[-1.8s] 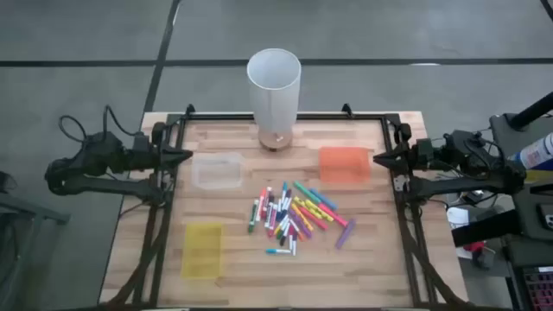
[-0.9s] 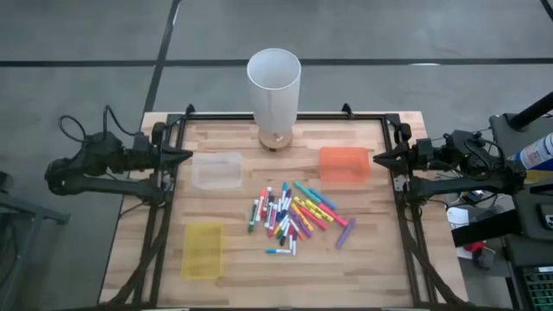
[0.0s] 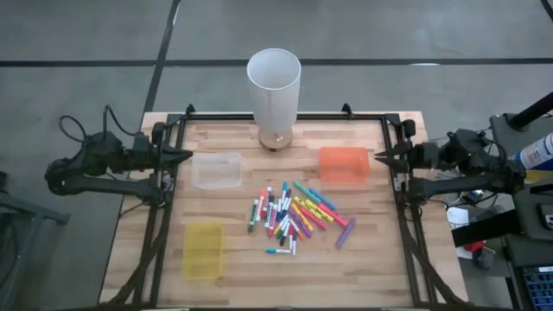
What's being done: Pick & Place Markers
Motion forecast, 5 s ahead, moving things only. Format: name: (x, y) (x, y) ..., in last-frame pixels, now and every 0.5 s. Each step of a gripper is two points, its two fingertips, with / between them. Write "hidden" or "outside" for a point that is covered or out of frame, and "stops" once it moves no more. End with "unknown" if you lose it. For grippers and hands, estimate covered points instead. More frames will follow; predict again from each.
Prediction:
robot's left gripper: (204, 158)/(204, 158) (206, 153)/(206, 153) (216, 155)/(216, 155) (218, 152)/(218, 152) (225, 151)/(225, 151) (230, 154)/(230, 154) (228, 159)/(228, 159) stops
robot's right gripper: (375, 157)/(375, 155) (393, 116)/(392, 115) (335, 153)/(334, 153) (342, 225)/(344, 224) (357, 241)/(353, 234) (348, 240)/(346, 235) (343, 240)/(340, 237) (342, 241)/(340, 238) (341, 242)/(339, 239) stops

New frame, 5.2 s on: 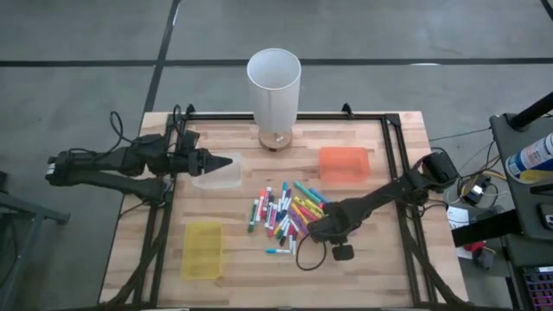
purple marker: (344, 232) (344, 212) (346, 192) (348, 171) (341, 165) (337, 168) (336, 168) hidden (336, 168) stops
robot's right gripper: (332, 239)/(332, 237) (333, 193)/(334, 191) (342, 154)/(343, 152) (339, 163)/(340, 161) (335, 166)/(336, 162) (327, 161)/(330, 153) (311, 178)/(313, 172) (314, 195)/(317, 189) (324, 204)/(328, 198) stops

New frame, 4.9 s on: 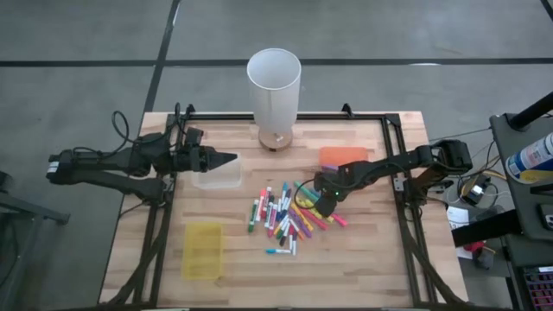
blue marker: (322, 199) (322, 199) hidden hidden hidden hidden (344, 165) stops
robot's right gripper: (324, 204)/(328, 199) (328, 204)/(331, 200) (329, 203)/(330, 201) (322, 203)/(323, 201) (336, 176)/(337, 174) (348, 161)/(349, 159) (348, 164)/(350, 161) (338, 159)/(342, 154) (303, 167)/(305, 163) (295, 186)/(299, 178) (294, 192)/(299, 185)

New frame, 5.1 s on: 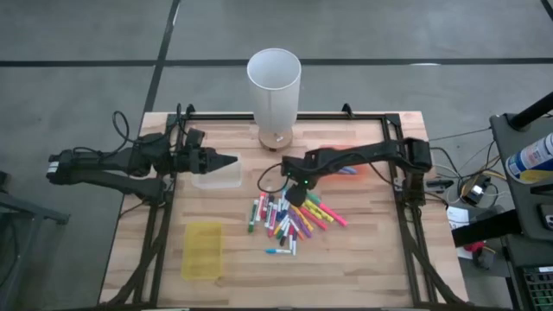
green marker: (308, 191) (308, 191) (307, 190) (310, 180) (330, 162) (344, 156) (352, 157) (347, 159) stops
robot's left gripper: (237, 159)/(237, 159) (237, 159)/(237, 159) (237, 159)/(237, 159) (237, 159)/(237, 159) (237, 159)/(237, 159) (237, 159)/(237, 159) (237, 159)/(237, 159) (237, 159)/(237, 159) (237, 159)/(237, 159) (237, 159)/(237, 159) (236, 147)/(236, 147)
robot's right gripper: (296, 193)/(301, 187) (300, 198)/(305, 192) (298, 194)/(300, 193) (305, 176)/(306, 175) (325, 157)/(327, 154) (344, 157)/(345, 154) (349, 160)/(350, 157) (348, 160)/(349, 156) (341, 154)/(343, 150) (328, 147)/(330, 143) (318, 146)/(320, 144)

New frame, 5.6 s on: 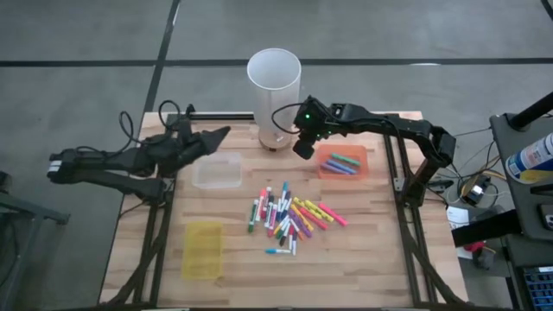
yellow highlighter: (319, 211) (319, 211) (319, 211) (319, 211) (319, 211) (319, 211) (319, 211) (319, 211) (318, 210) (312, 205) (333, 178)
robot's left gripper: (231, 128)/(231, 128) (233, 123)/(233, 123) (232, 139)/(232, 139) (226, 154)/(226, 154) (226, 155)/(226, 155) (228, 156)/(228, 156) (228, 156)/(228, 156) (228, 156)/(228, 156) (232, 159)/(232, 159) stops
robot's right gripper: (299, 136)/(301, 134) (300, 150)/(301, 147) (294, 182)/(295, 180) (300, 194)/(306, 189) (313, 206)/(318, 201) (314, 212)/(318, 207) (312, 213)/(315, 209) (315, 210)/(317, 206) (314, 209)/(316, 207) (307, 203)/(308, 201) (329, 174)/(330, 172)

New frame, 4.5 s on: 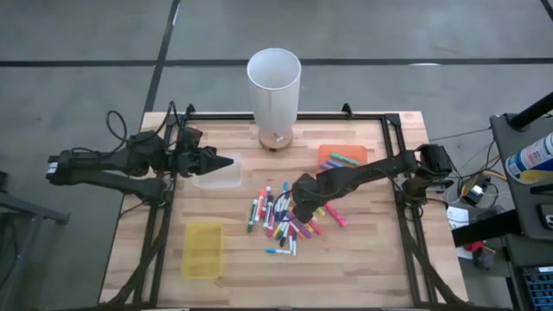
yellow highlighter: (312, 205) (333, 178) (343, 163) stops
yellow highlighter: hidden (307, 209) (305, 208) (305, 208) (305, 208) (305, 208) (305, 208) (305, 208) (313, 211) (321, 208) (321, 208)
orange-yellow marker: (302, 217) (302, 217) (302, 217) (302, 217) (302, 217) (302, 217) (302, 217) (302, 217) (307, 225) (319, 234) (320, 234)
robot's right gripper: (307, 203)/(308, 201) (329, 174)/(330, 172) (339, 160)/(341, 158) (339, 159)/(342, 154) (312, 176)/(316, 173) (287, 192)/(291, 189) (287, 207)/(293, 203) (290, 201)/(294, 198) (293, 208)/(296, 205) (307, 204)/(310, 201) (315, 205)/(320, 201)

